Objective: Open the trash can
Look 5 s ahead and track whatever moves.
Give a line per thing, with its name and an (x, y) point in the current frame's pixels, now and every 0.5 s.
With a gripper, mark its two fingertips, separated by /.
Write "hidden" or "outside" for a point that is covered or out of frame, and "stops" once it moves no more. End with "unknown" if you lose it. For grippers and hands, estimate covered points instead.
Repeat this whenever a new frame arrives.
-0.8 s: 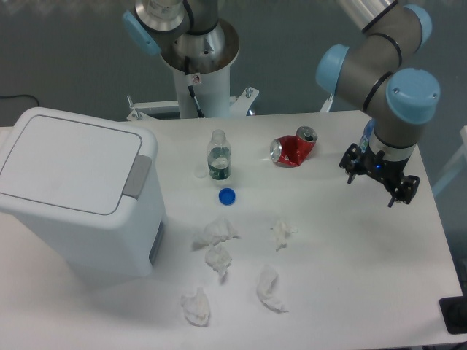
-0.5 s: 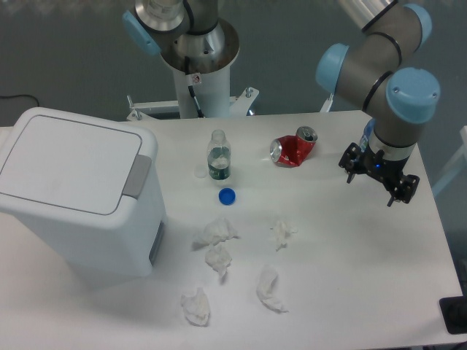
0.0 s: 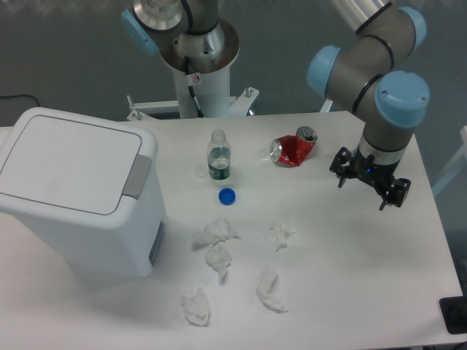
white trash can lid: (69, 163) (69, 163) (69, 163) (69, 163) (69, 163) (69, 163) (69, 163) (69, 163) (54, 153) (28, 135) (15, 126)
gripper: (382, 206)/(344, 185) (363, 204)/(322, 187) (325, 210)/(283, 197) (258, 200)/(247, 198) (210, 190)/(205, 189) (180, 190)/(176, 189) (150, 182)/(145, 181) (144, 178)/(140, 177) (143, 181)/(138, 179) (143, 182)/(139, 180) (161, 182)/(130, 172)

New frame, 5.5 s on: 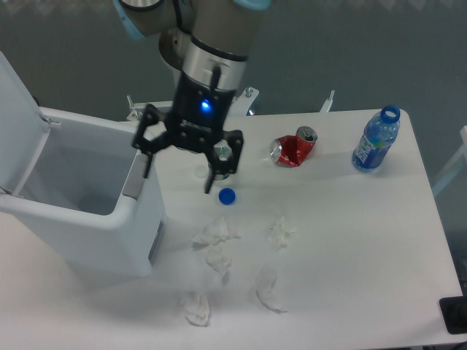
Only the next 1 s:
gripper: (203, 188)/(147, 174) (273, 225)/(223, 219) (346, 237)/(301, 225)

